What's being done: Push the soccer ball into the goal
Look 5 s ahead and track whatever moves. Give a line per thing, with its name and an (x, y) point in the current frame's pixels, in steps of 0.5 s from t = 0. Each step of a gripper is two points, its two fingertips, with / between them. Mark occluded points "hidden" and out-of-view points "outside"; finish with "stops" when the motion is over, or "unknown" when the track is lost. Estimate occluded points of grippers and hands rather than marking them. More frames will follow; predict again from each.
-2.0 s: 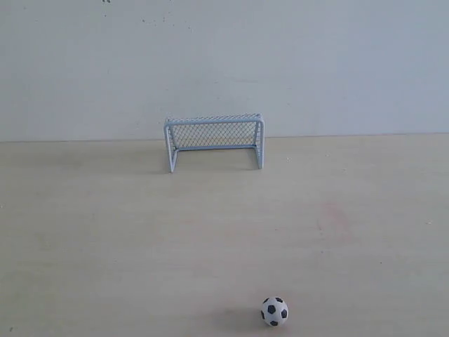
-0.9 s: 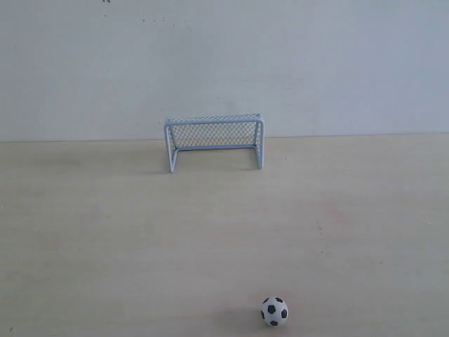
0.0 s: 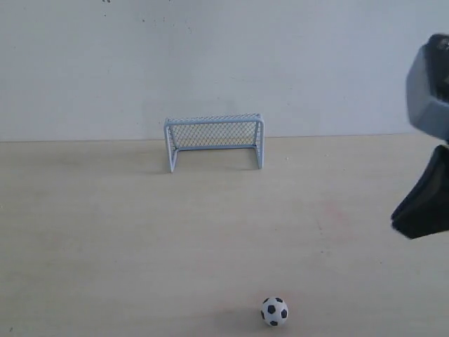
small black and white soccer ball: (274, 311) (274, 311) hidden hidden hidden (200, 164) (185, 176) (189, 198) (191, 225) (187, 266) (182, 310)
robot's right gripper: (398, 225)/(398, 225) (315, 320)/(315, 319) (293, 329)/(293, 329) outside outside (287, 151)/(287, 151) (326, 322)/(326, 322) outside outside (354, 285)/(354, 285) (439, 213)/(439, 213)

